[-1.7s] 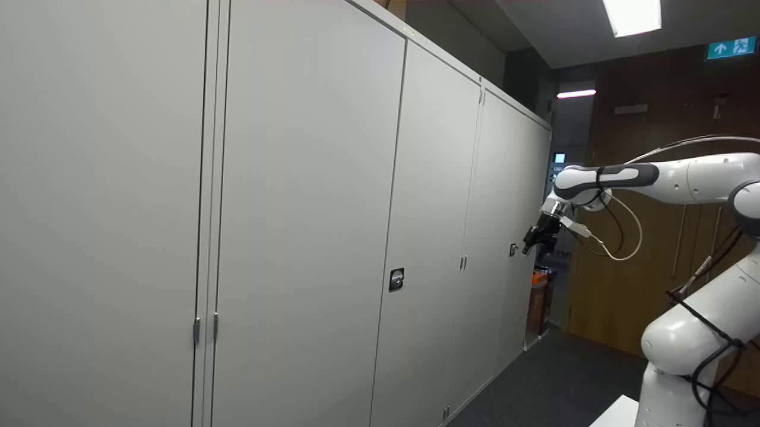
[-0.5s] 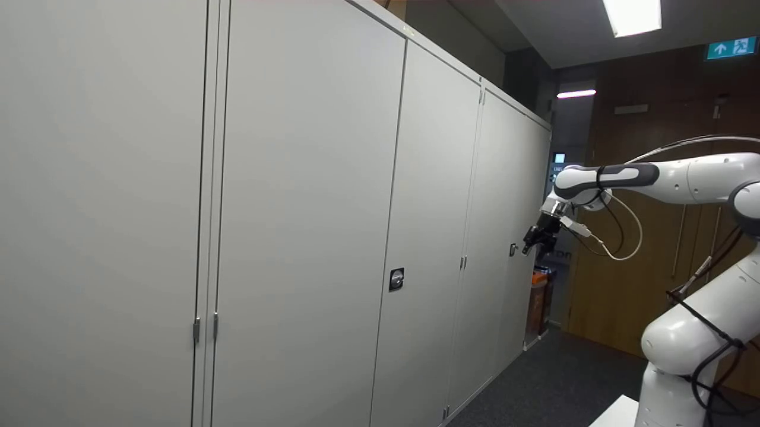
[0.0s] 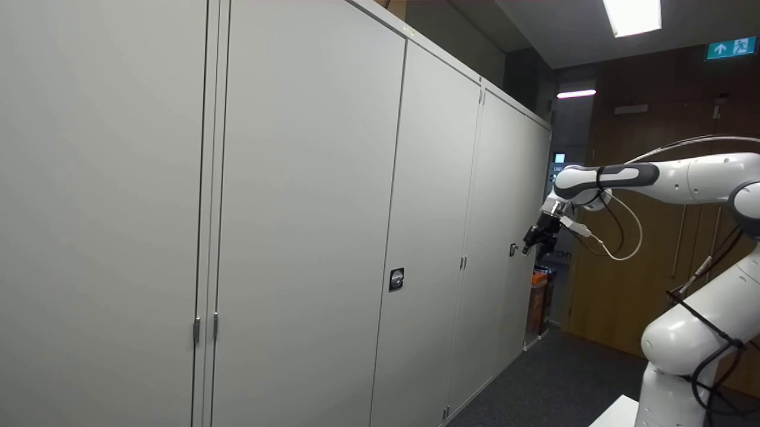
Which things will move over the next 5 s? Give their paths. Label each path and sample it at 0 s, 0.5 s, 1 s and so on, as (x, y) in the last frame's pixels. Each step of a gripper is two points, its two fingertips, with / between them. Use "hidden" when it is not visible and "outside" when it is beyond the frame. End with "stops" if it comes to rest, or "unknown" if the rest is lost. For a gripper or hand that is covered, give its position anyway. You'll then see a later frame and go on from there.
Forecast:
gripper: (538, 260)/(525, 256) (536, 262)/(522, 255) (528, 276)/(510, 264) (517, 286)/(499, 271) (506, 291)/(489, 274) (495, 297)/(480, 279) (486, 303)/(473, 283) (480, 305)/(469, 285) (470, 297)/(461, 276) (462, 293)/(454, 273) (454, 295)/(447, 274)

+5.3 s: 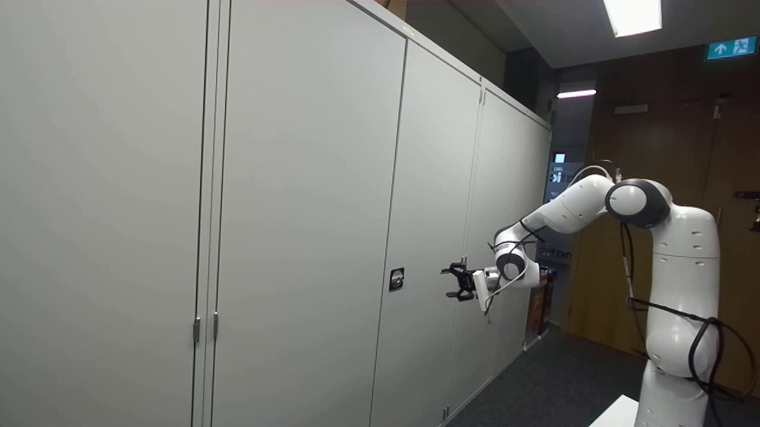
gripper: (447, 295)/(441, 274) (442, 293)/(437, 272) (443, 296)/(437, 276) (439, 295)/(434, 276) (437, 290)/(434, 271) stops

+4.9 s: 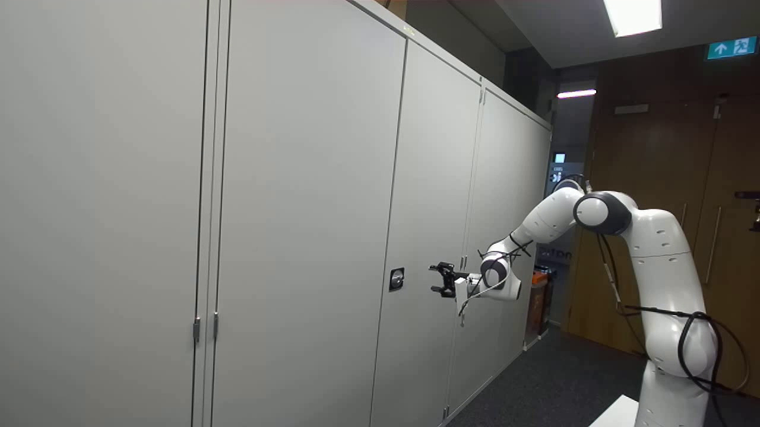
gripper: (431, 288)/(429, 269) (431, 288)/(429, 270) (430, 292)/(428, 273) (423, 296)/(421, 276) (415, 296)/(414, 276) (411, 291)/(412, 272) (406, 287)/(407, 277) (403, 288)/(403, 279) (402, 290)/(402, 276) (400, 288)/(401, 274) (400, 284)/(400, 275)

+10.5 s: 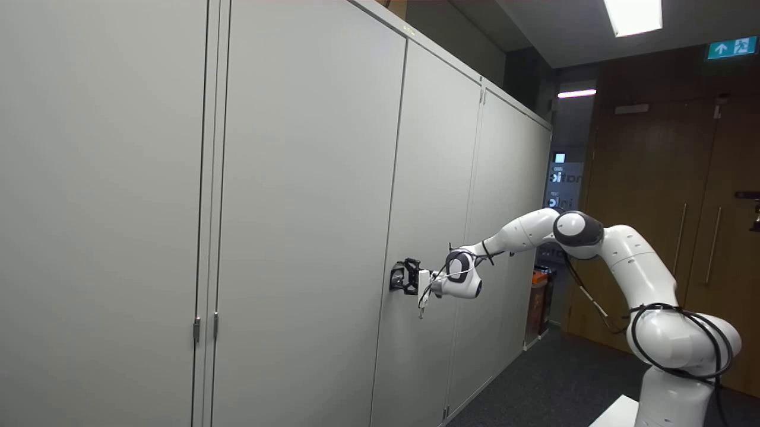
gripper: (396, 285)/(396, 265) (399, 289)/(399, 269) (406, 295)/(405, 274) (410, 293)/(410, 273) (410, 291)/(409, 274) (408, 287)/(408, 273) (406, 287)/(406, 275) (404, 286)/(404, 276) stops

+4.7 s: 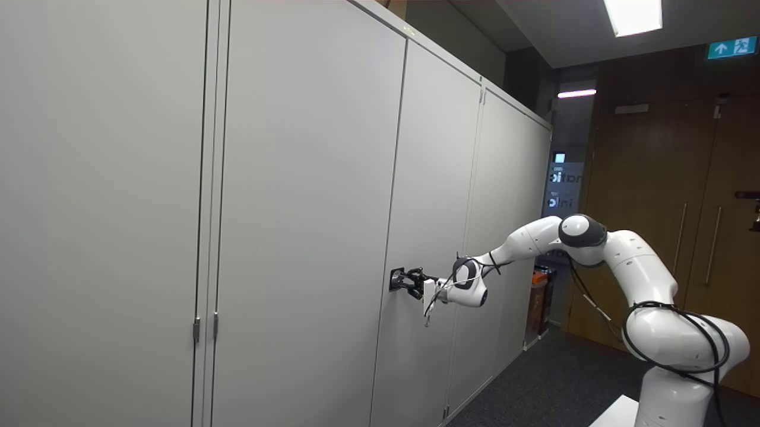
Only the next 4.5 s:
gripper: (400, 285)/(399, 276) (399, 283)/(399, 276) (399, 284)/(399, 273) (398, 283)/(397, 276) (398, 283)/(397, 276) (398, 283)/(397, 276) (399, 283)/(399, 277) (404, 285)/(404, 278) (411, 287)/(411, 280) (417, 289)/(417, 282)

